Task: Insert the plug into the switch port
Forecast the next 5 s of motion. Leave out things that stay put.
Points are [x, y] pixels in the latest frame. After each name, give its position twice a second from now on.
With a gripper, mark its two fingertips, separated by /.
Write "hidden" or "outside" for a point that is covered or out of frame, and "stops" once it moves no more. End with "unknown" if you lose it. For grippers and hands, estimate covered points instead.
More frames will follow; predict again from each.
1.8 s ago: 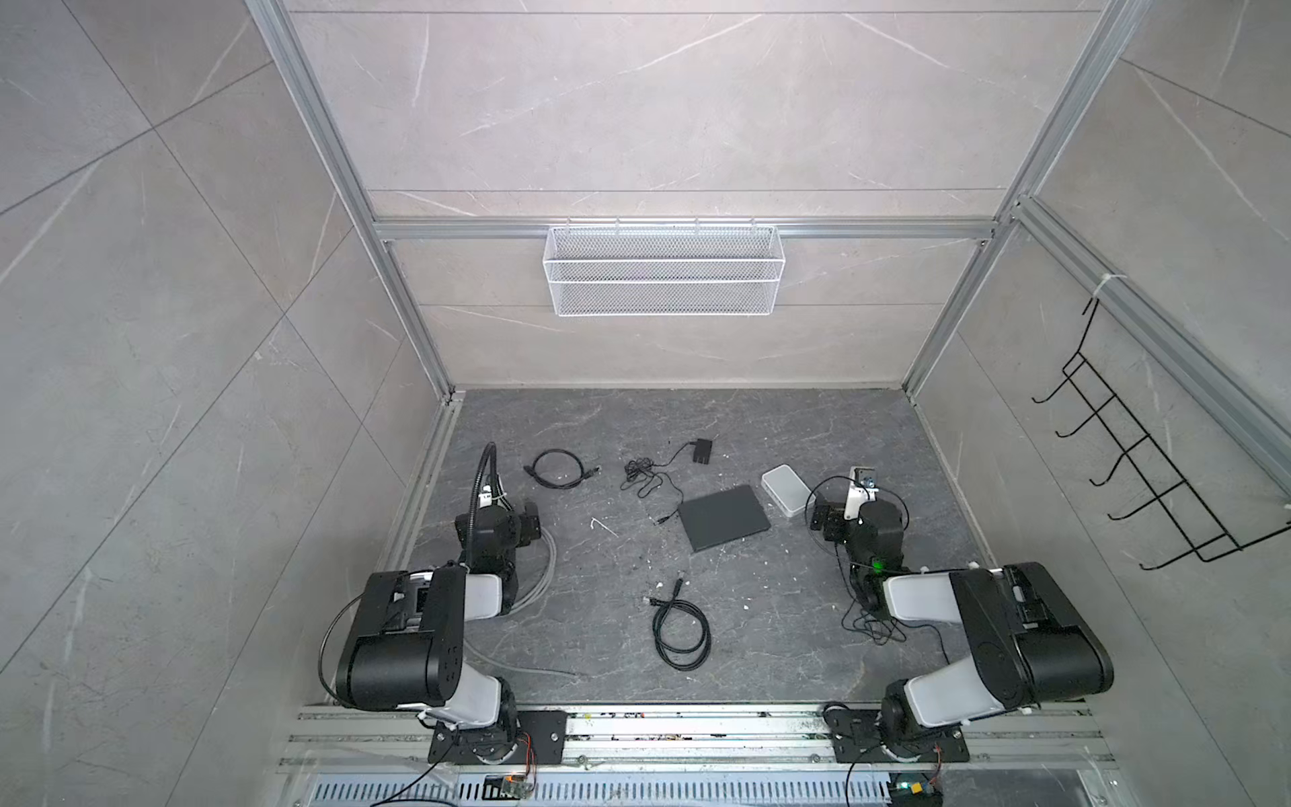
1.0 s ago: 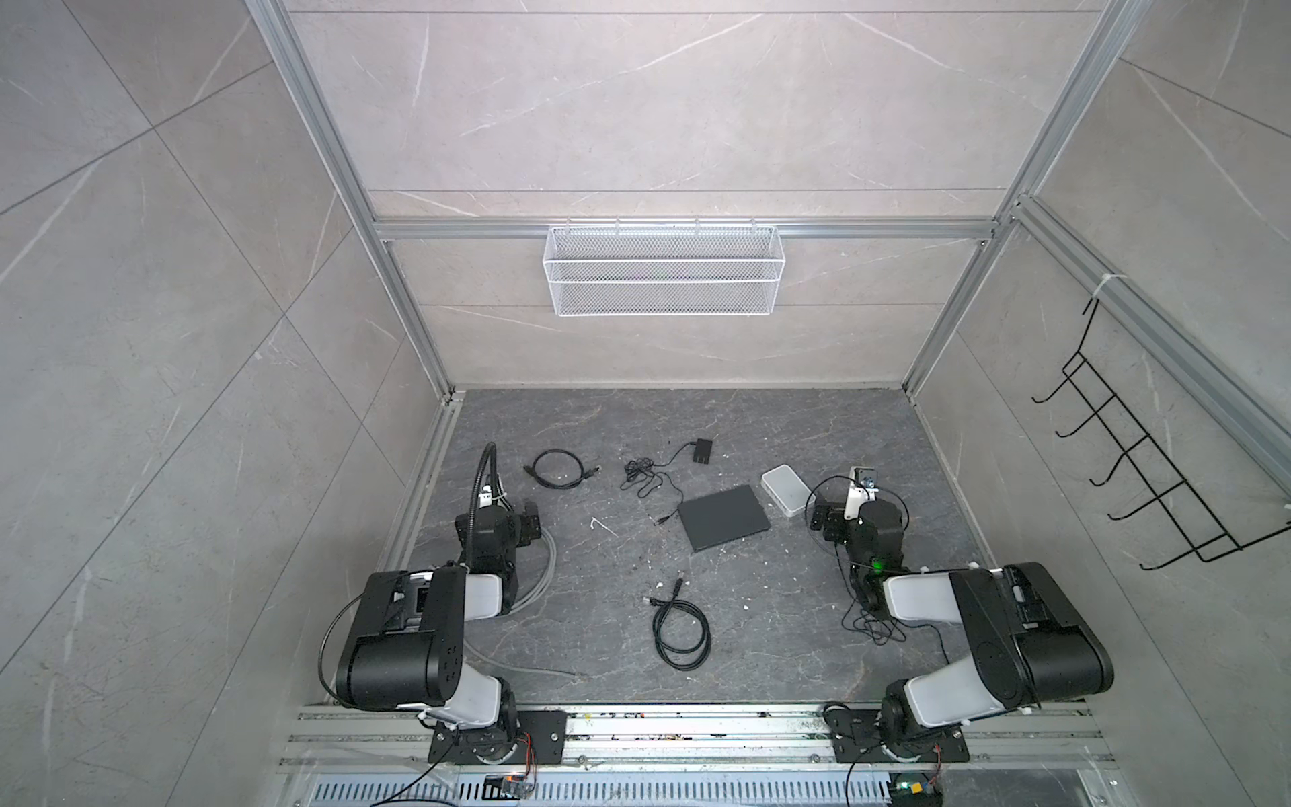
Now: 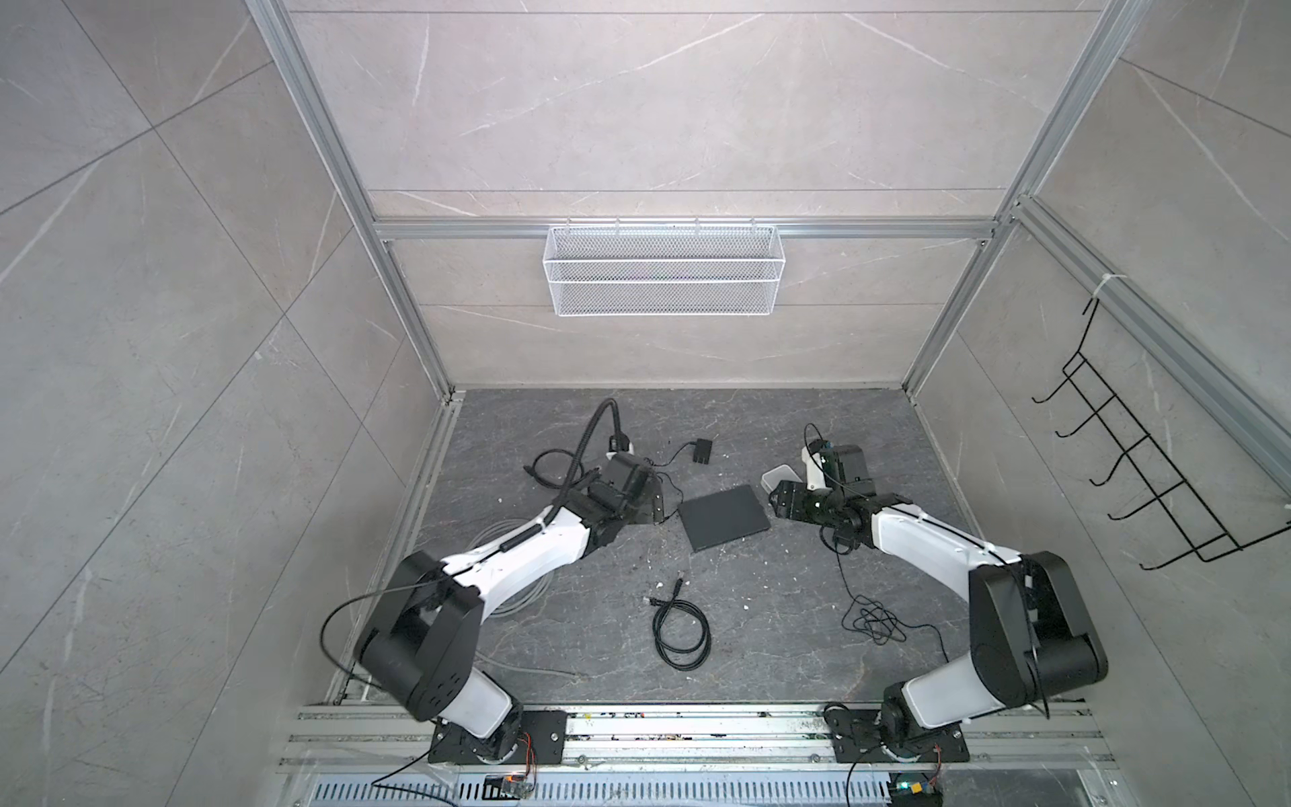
black network switch: [722, 518] [722, 518] [722, 518] [722, 526] [736, 539] [744, 545] stops
robot's left gripper: [612, 496]/[653, 493] [656, 496]/[692, 492] [692, 477]/[722, 477] [704, 496]/[732, 497] [724, 529]/[750, 527] [667, 492]/[687, 494] [664, 510]/[680, 515] [677, 503]/[686, 505] [673, 500]/[673, 500] [664, 468]/[664, 468] [668, 473]/[668, 473]
robot's right gripper: [771, 497]/[803, 502] [754, 506]/[782, 516] [754, 526]/[782, 540] [740, 516]/[761, 537] [766, 511]/[788, 534] [770, 518]/[794, 535] [766, 514]/[789, 529] [764, 508]/[786, 522] [727, 519]/[748, 524] [694, 508]/[710, 510] [672, 507]/[682, 508]

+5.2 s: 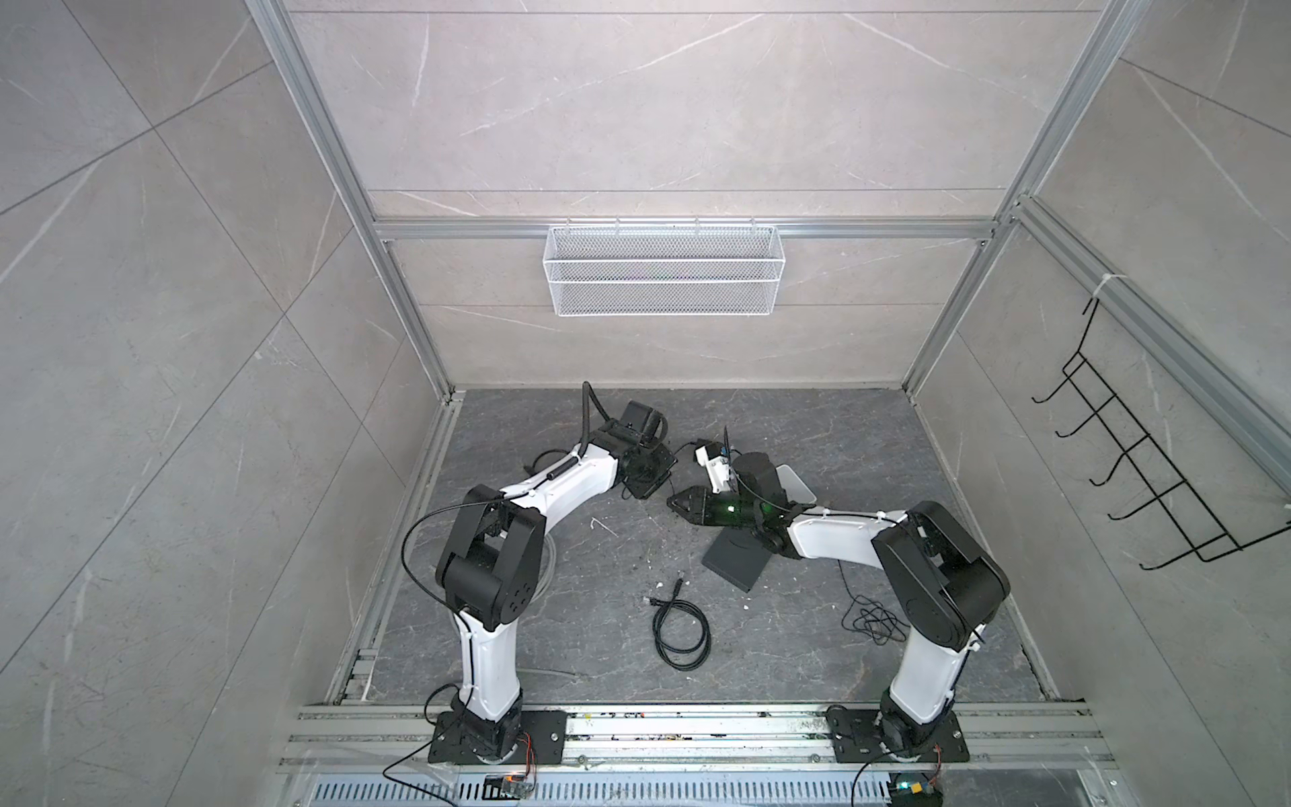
black power adapter with thin cord: [668, 466] [667, 468] [665, 472] [666, 478] [668, 483] [669, 484] [671, 488] [675, 495] stops
robot's left gripper: [667, 475]/[667, 475] [667, 474]/[667, 474] [656, 479]/[665, 471] [639, 480]/[653, 490] [678, 483]/[684, 496] [692, 484]/[696, 497] [694, 493]/[696, 507] [698, 512]/[698, 515] stops
robot's right gripper: [668, 502]/[675, 503] [668, 505]/[673, 506] [677, 518]/[680, 517] [683, 528]/[685, 526] [692, 521]/[694, 520] [702, 519]/[703, 518] [705, 521]/[706, 520] [706, 523]/[707, 522] [725, 510]/[729, 510] [722, 493]/[729, 498] [710, 493]/[714, 496]

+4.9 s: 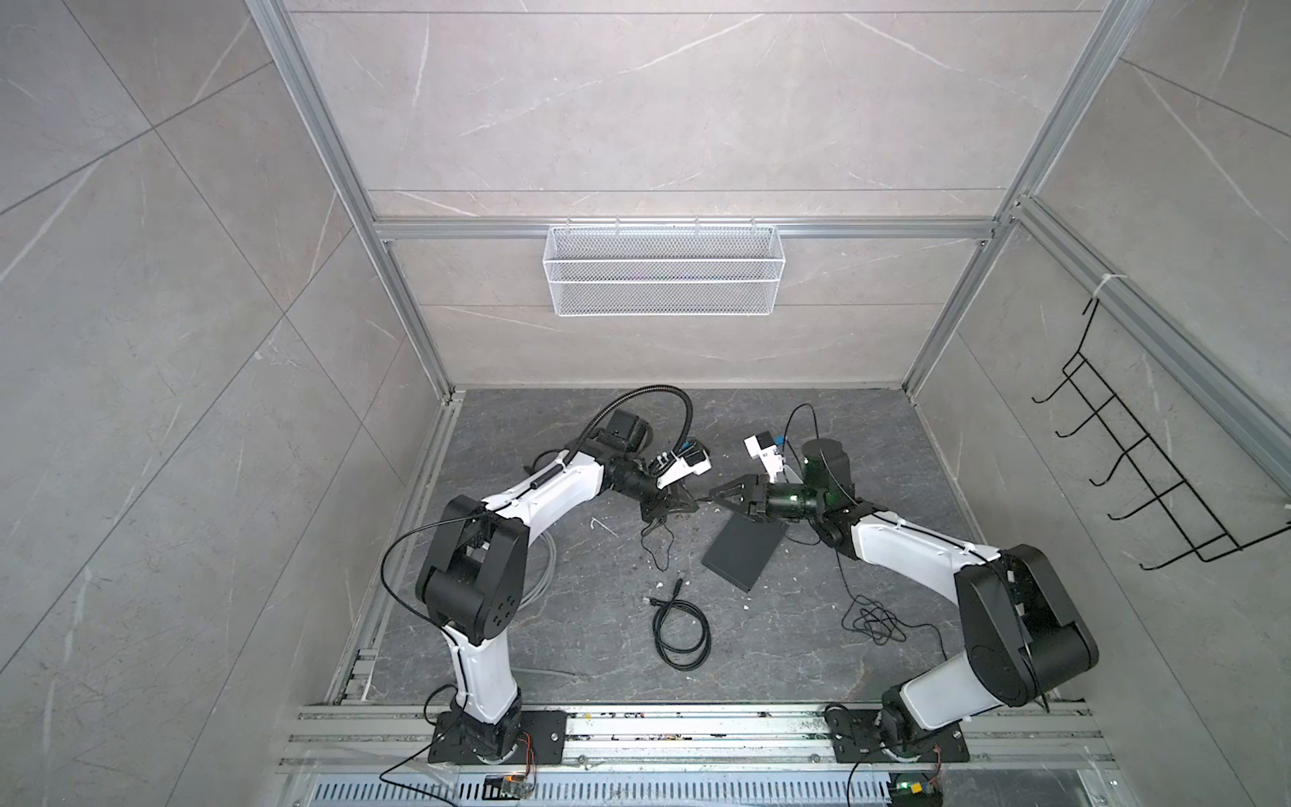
robot's left gripper: [696, 508]/[696, 508] [693, 507]/[693, 507] [694, 499]/[695, 505] [698, 500]/[699, 505] [698, 503]/[699, 504] [688, 516]/[688, 517] [701, 541]/[701, 542] [713, 567]/[713, 568] [708, 558]/[708, 559] [720, 567]/[720, 568] [722, 578]/[723, 579]
robot's right gripper: [710, 493]/[715, 498] [704, 494]/[706, 496] [701, 493]/[702, 494] [700, 497]/[701, 498] [703, 493]/[707, 496] [747, 508]/[762, 520] [763, 542]/[784, 559] [752, 515]/[772, 529] [759, 519]/[780, 531] [767, 542]/[791, 555] [761, 549]/[779, 558]

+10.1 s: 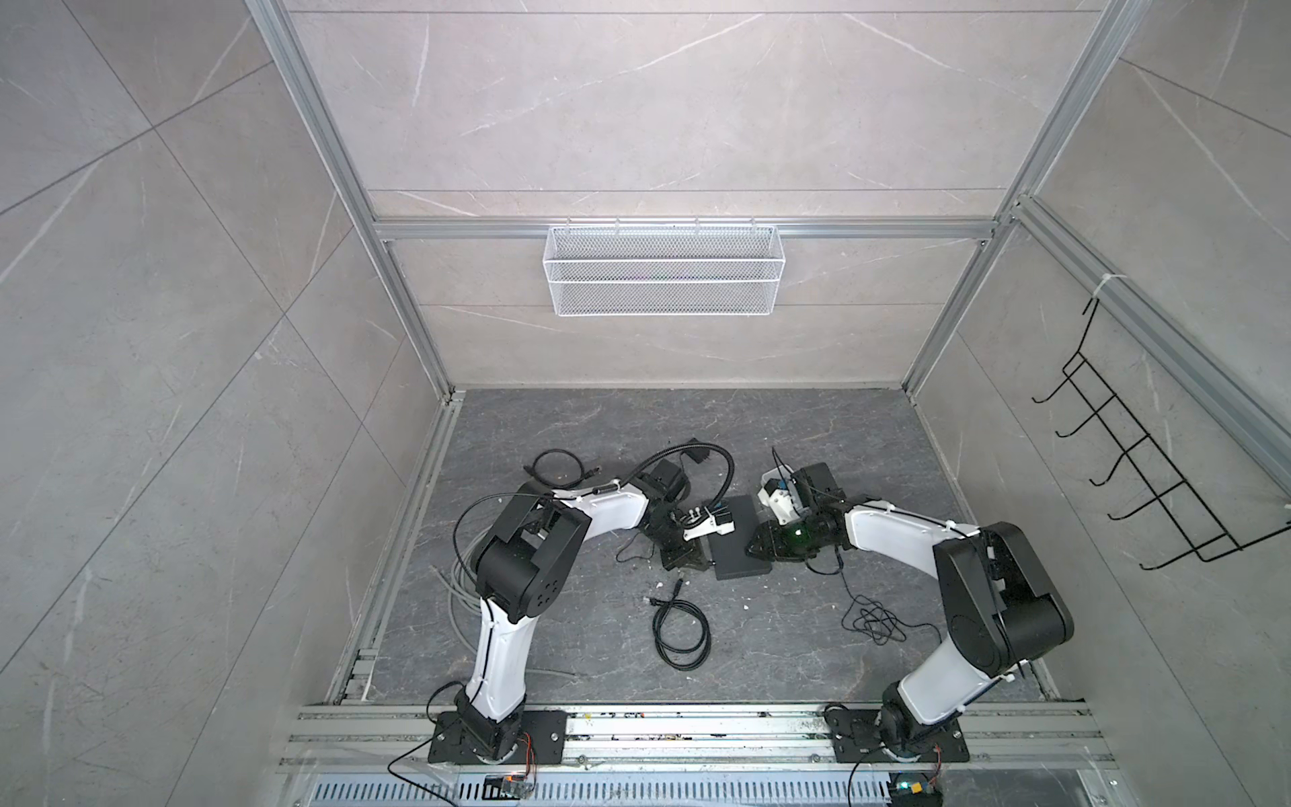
black network switch: [738, 537] [734, 537] [734, 537] [734, 537] [734, 537] [732, 535] [732, 535] [731, 534] [718, 524] [716, 512] [716, 512]
black power adapter with thin cord: [668, 502] [666, 502] [666, 502] [666, 502] [666, 502] [664, 501] [664, 500] [663, 499] [660, 484] stops
robot's left gripper: [706, 567]/[707, 569] [705, 569]/[706, 570] [706, 570]/[707, 570] [706, 568]/[706, 568] [706, 567]/[707, 568] [700, 545]/[703, 551] [692, 498]/[702, 503] [704, 517]/[716, 517] [717, 493]/[726, 492] [700, 433]/[712, 433] [623, 469]/[638, 471]
robot's right gripper: [746, 552]/[763, 553] [744, 550]/[759, 550] [744, 551]/[758, 550] [742, 552]/[757, 551] [742, 552]/[756, 551] [744, 548]/[763, 551] [745, 542]/[768, 550] [741, 550]/[758, 558] [708, 547]/[724, 555] [715, 530]/[735, 538] [748, 535]/[769, 541]

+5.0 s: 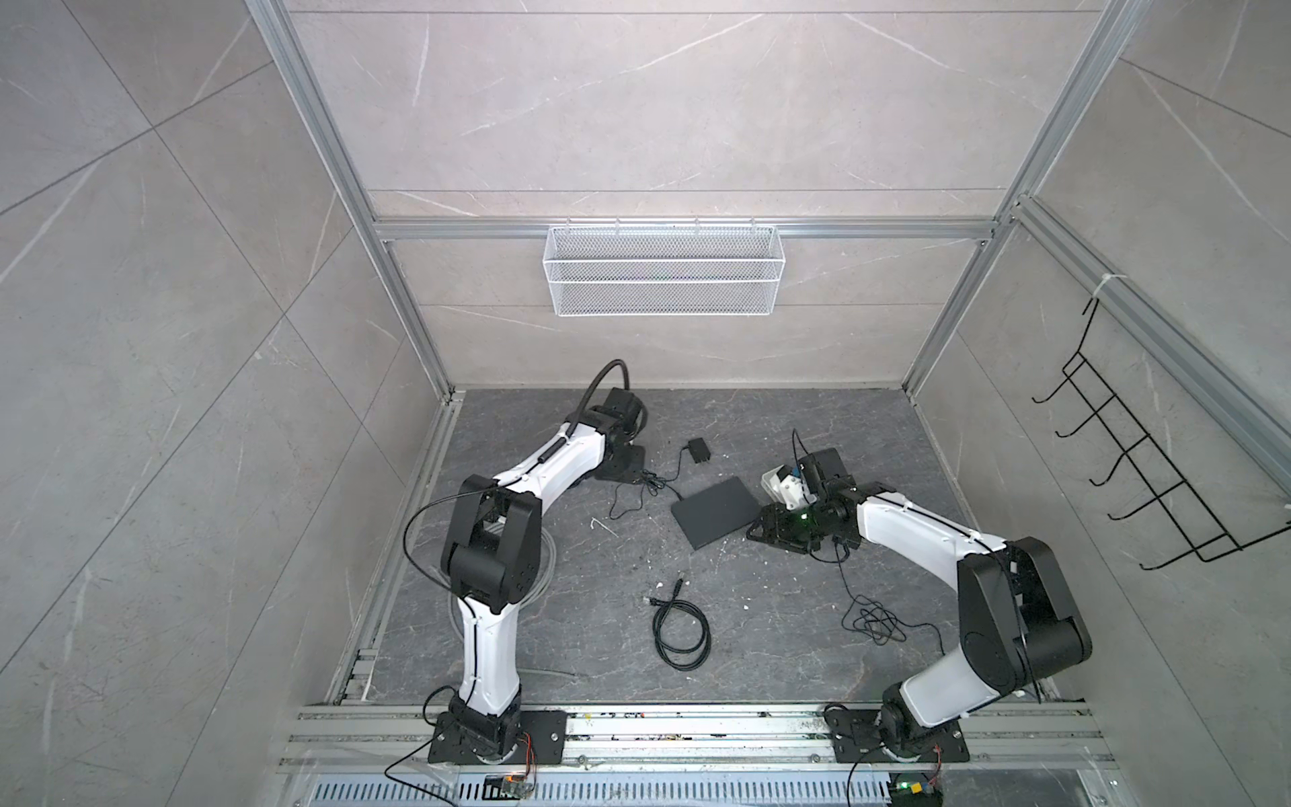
coiled black ethernet cable: [680, 627] [680, 627] [680, 627] [683, 622] [698, 594] [710, 574] [720, 571] [724, 572] [737, 575] [740, 586] [740, 589]
robot's left gripper: [614, 472]/[630, 474] [611, 511]/[626, 512] [673, 573]/[691, 576] [676, 582]/[685, 584] [693, 553]/[696, 554] [701, 526]/[704, 525] [703, 529]/[706, 528] [705, 526]/[708, 525] [702, 531]/[713, 528] [695, 535]/[709, 532] [700, 544]/[712, 542]
robot's right gripper: [748, 536]/[768, 542] [742, 544]/[762, 549] [770, 561]/[792, 568] [772, 570]/[792, 578] [748, 560]/[763, 562] [723, 556]/[737, 552] [704, 553]/[720, 548] [697, 544]/[709, 543] [710, 552]/[712, 551] [709, 573]/[711, 572] [710, 574]/[712, 574]

